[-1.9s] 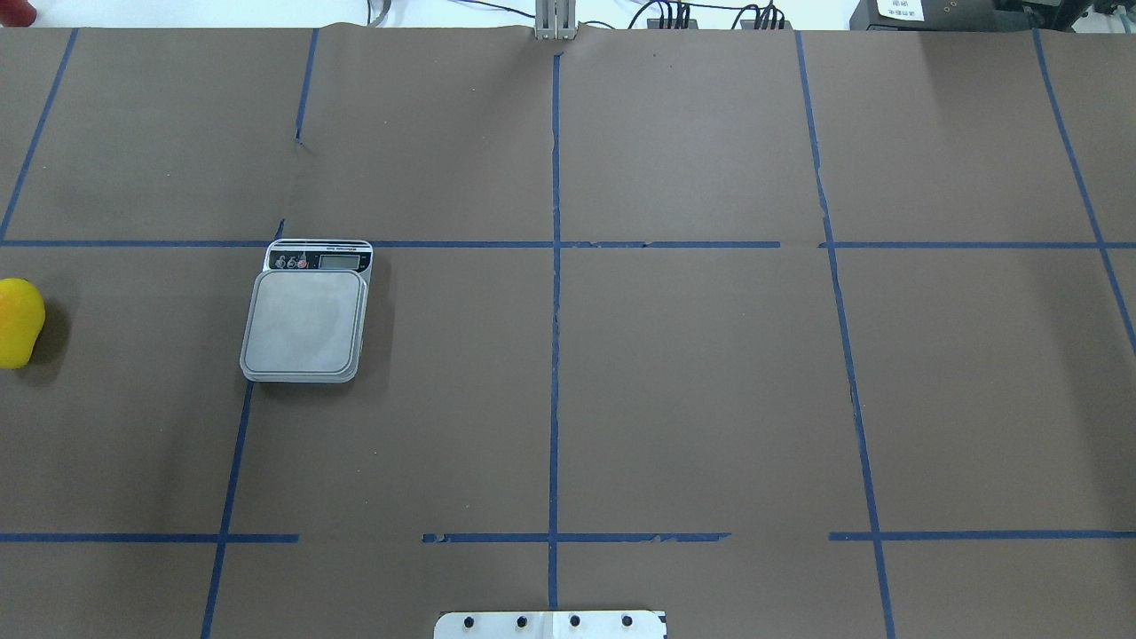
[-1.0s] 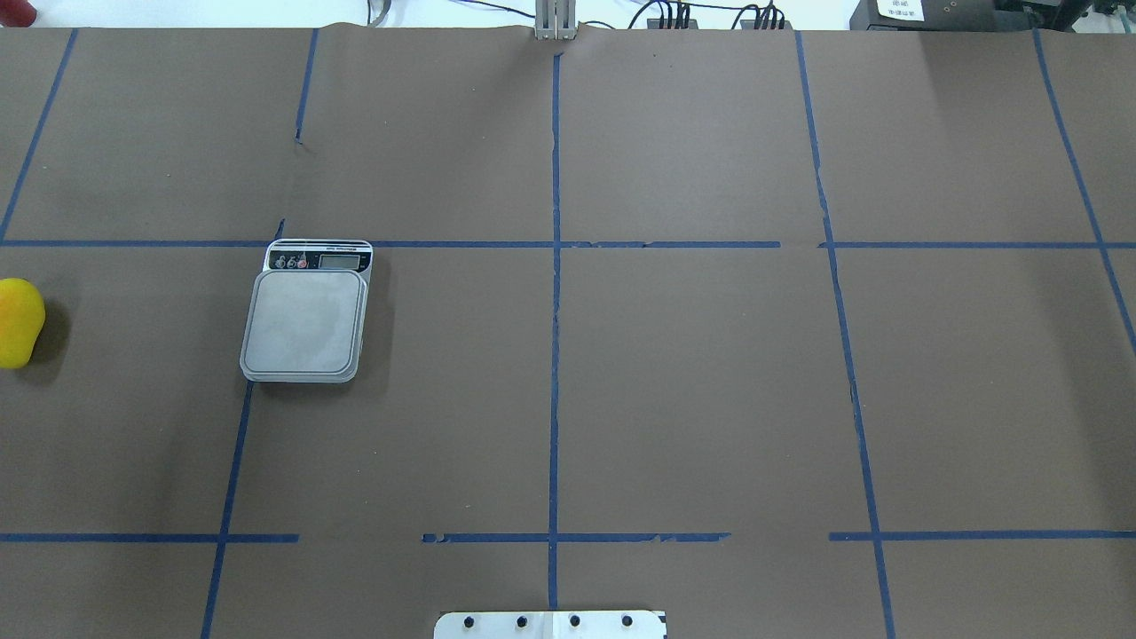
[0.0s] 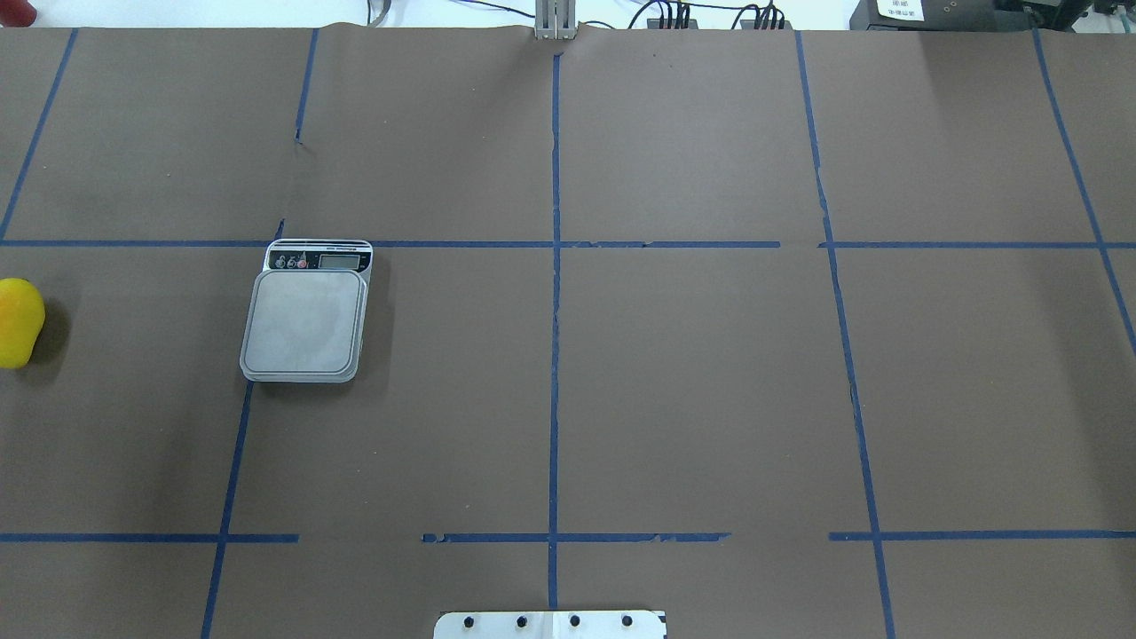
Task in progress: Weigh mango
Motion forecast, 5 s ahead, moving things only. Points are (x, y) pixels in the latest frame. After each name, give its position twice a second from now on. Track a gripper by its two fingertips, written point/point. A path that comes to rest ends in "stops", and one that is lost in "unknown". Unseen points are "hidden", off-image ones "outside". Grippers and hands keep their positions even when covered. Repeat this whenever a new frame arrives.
yellow mango: (16, 323) (16, 323) (16, 323) (16, 323) (18, 322) (31, 317) (44, 311) (65, 301) (123, 275) (233, 288) (274, 304)
black gripper: outside outside outside outside (30, 299)/(2, 302) (52, 302)/(10, 303) (73, 306)/(19, 304) (100, 304)/(36, 300) (159, 278)/(95, 273) (267, 293)/(207, 287) (306, 309)/(247, 302)

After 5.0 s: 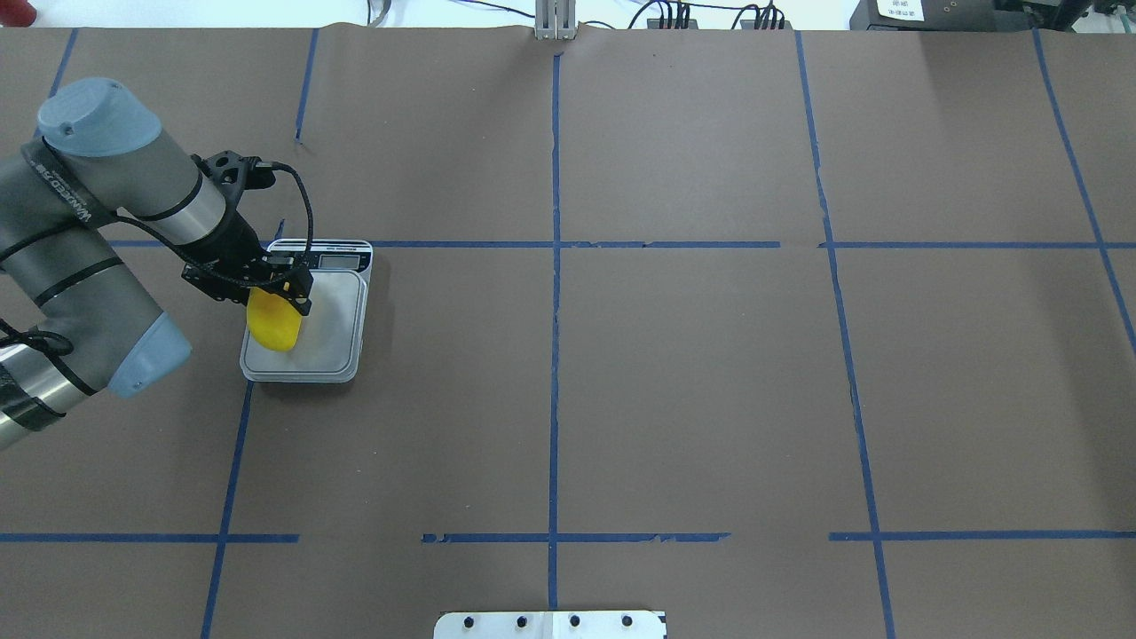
black gripper: (307, 311)/(249, 304) (315, 313)/(254, 306) (319, 314)/(257, 307) (310, 302)/(238, 301) (264, 275)/(195, 279) outside outside outside outside outside outside

